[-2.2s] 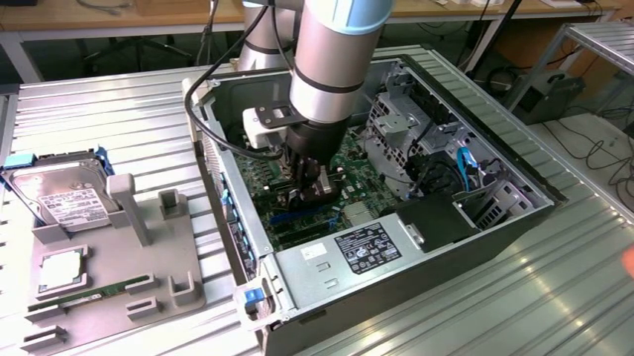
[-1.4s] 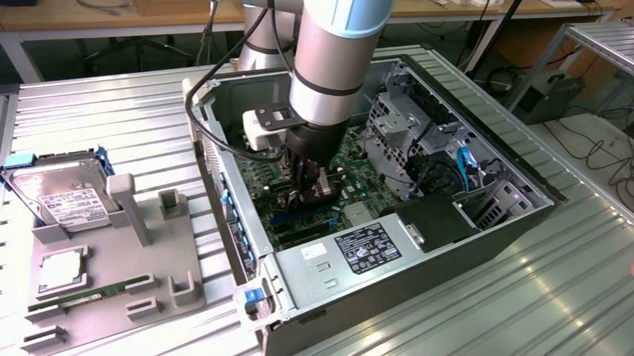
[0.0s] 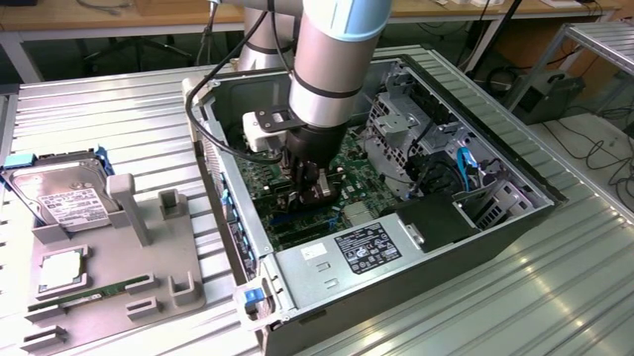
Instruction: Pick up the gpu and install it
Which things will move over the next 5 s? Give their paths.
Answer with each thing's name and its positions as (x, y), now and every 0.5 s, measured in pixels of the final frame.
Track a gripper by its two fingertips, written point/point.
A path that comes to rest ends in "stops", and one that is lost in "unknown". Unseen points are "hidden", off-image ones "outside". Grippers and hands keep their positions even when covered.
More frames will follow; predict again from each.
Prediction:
gripper: (296, 196)/(300, 204) (295, 191)/(302, 207) (294, 189)/(303, 207) (295, 184)/(304, 202) (296, 179)/(305, 198) (297, 174)/(306, 192) (301, 175)/(308, 188) (314, 178)/(315, 179) stops

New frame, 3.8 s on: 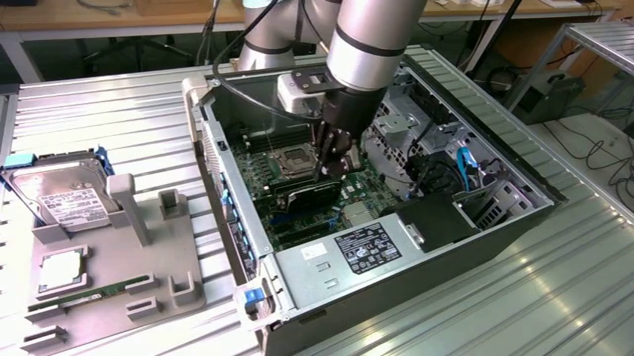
gripper: (320, 177)/(320, 177) (321, 177)/(321, 177) (321, 177)/(321, 177) (315, 179)/(316, 179) (308, 182)/(309, 182) (302, 185)/(302, 185) (296, 188)/(296, 188) stops

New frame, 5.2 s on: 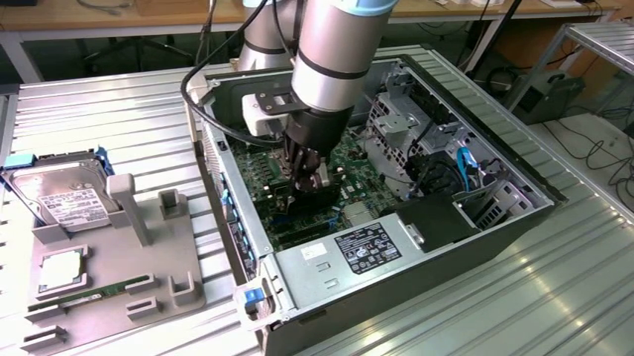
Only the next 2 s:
gripper: (296, 191)/(296, 191) (303, 188)/(303, 188) (313, 185)/(313, 185) (321, 182)/(321, 183) (326, 180)/(326, 181)

